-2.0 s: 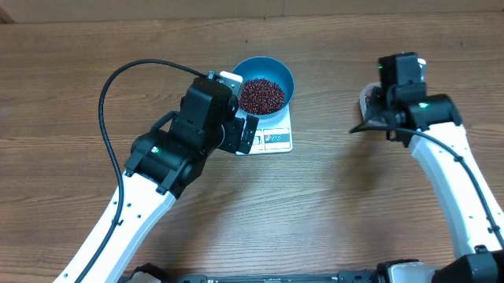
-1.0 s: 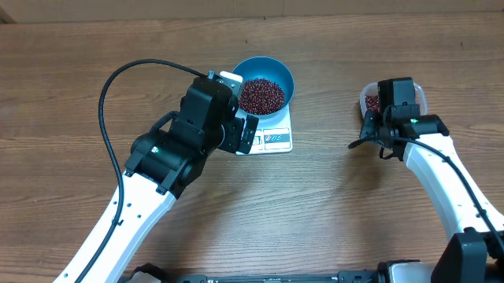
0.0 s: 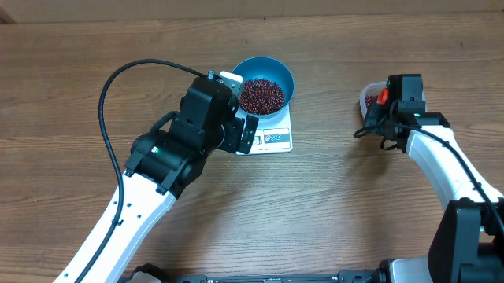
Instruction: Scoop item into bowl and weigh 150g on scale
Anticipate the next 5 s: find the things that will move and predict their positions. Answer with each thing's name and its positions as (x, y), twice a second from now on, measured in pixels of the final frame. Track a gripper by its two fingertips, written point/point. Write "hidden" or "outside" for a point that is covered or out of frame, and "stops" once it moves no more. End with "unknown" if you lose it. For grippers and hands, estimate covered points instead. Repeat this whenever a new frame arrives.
red scoop with blue handle tip: (387, 103) (382, 103) (392, 103) (387, 86) (351, 84) (315, 83) (283, 81) (283, 79) (285, 80) (290, 81) (325, 84)
robot's right gripper: (377, 120)/(377, 120) (372, 121)/(372, 121) (387, 117)/(387, 117) (382, 103)/(382, 103) (342, 98)/(342, 98) (302, 92)/(302, 92) (292, 99)/(292, 99) (293, 101)/(293, 101) (296, 101)/(296, 101) (291, 101)/(291, 101) (300, 97)/(300, 97)

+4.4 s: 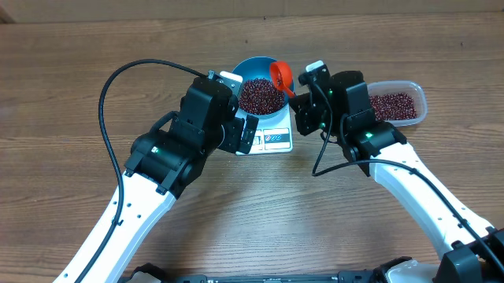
red scoop with blue handle tip: (285, 81) (320, 83) (355, 86) (393, 90) (402, 102) (404, 107) (399, 108) (396, 111) (393, 114) stops
robot's right gripper: (292, 101)/(292, 101) (296, 97)/(296, 97) (351, 106)/(351, 106) (394, 115)/(394, 115) (410, 121)/(410, 121) (401, 126)/(401, 126) (390, 121)/(390, 121) (382, 121)/(388, 125) (369, 114)/(399, 136) (375, 123)/(414, 136) (387, 118)/(431, 128)

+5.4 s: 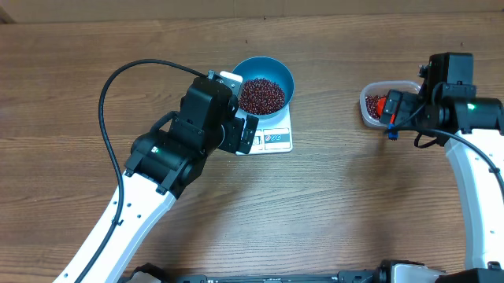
robot's left gripper: (208, 107)/(250, 121) (208, 107)/(250, 121) (208, 107)/(250, 121) (228, 130)/(268, 132) (230, 141)/(269, 138) (230, 141)/(269, 138) (230, 141)/(268, 138) (230, 141)/(268, 138) (230, 141)/(268, 138) (230, 141)/(268, 138) (233, 138)/(270, 134)

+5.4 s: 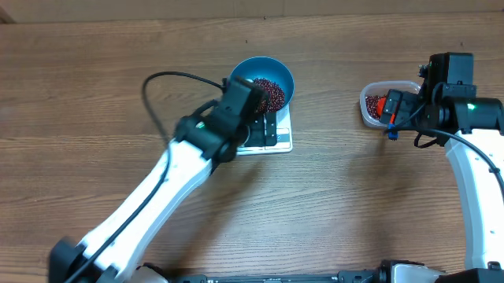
robot's left gripper: (230, 127)/(270, 126) (178, 136)/(225, 136) (139, 170)/(189, 172) (147, 189)/(192, 190) (141, 200)/(184, 203) (133, 206)/(177, 208) (133, 203)/(177, 206) (136, 201)/(179, 202) (132, 176)/(177, 177) (136, 156)/(180, 160) (137, 156)/(180, 160)

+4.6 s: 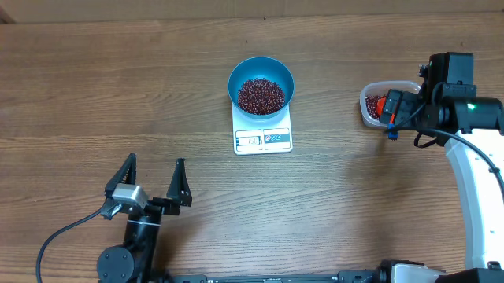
robot's left gripper: (135, 154)/(180, 159) (139, 158)/(182, 162) (141, 164)/(183, 168) stops
robot's right gripper: (386, 110)/(430, 120) (386, 110)/(430, 120) (386, 110)/(430, 120) (386, 110)/(430, 120) (387, 110)/(430, 120) (386, 110)/(430, 120) (385, 108)/(428, 119) (378, 104)/(418, 114) (382, 115)/(423, 122) (382, 139)/(423, 144) (384, 145)/(426, 150)

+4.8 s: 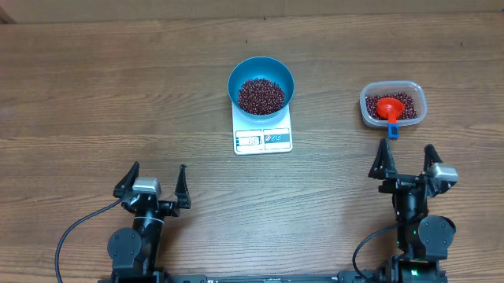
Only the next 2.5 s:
robot's right gripper: (385, 142)/(427, 147) (384, 150)/(426, 155) (379, 154)/(420, 159) (373, 157)/(418, 157) stops

